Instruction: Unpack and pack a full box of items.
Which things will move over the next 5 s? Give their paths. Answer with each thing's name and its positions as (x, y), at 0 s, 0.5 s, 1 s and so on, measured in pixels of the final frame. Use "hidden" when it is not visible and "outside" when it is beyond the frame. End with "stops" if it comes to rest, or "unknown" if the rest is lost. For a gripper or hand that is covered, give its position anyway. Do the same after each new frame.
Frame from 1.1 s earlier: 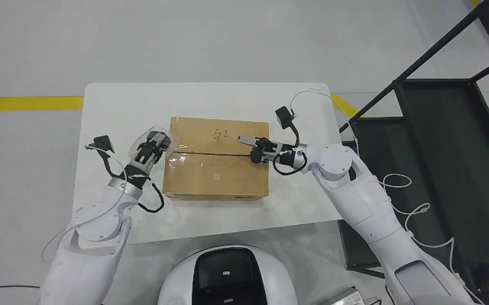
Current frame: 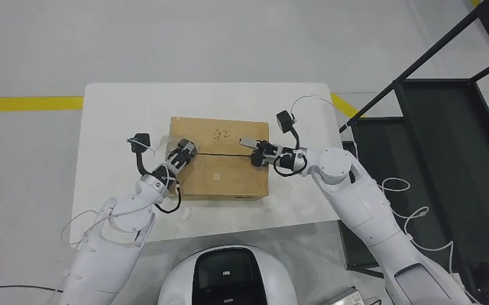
clear packing tape strip: (173, 146) (184, 148) (194, 151) (204, 153) (213, 154) stops
robot's left gripper: (189, 146) (192, 149) (206, 148) (229, 147) (252, 145) (250, 139) (188, 146) (136, 151) (89, 144) (68, 146) (63, 150)
robot's right gripper: (250, 150) (257, 142) (301, 143) (312, 151) (319, 156) (311, 155) (293, 148) (268, 146) (211, 151) (178, 145) (170, 148)

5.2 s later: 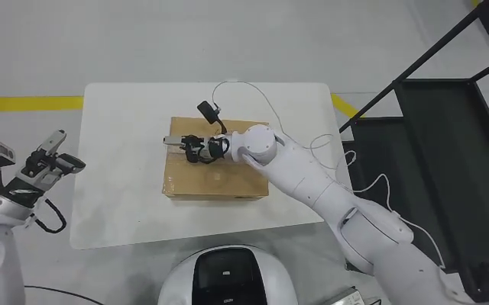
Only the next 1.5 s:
robot's left gripper: (67, 148) (80, 149) (112, 149) (113, 143)
robot's right gripper: (181, 147) (220, 151) (268, 143) (312, 135)

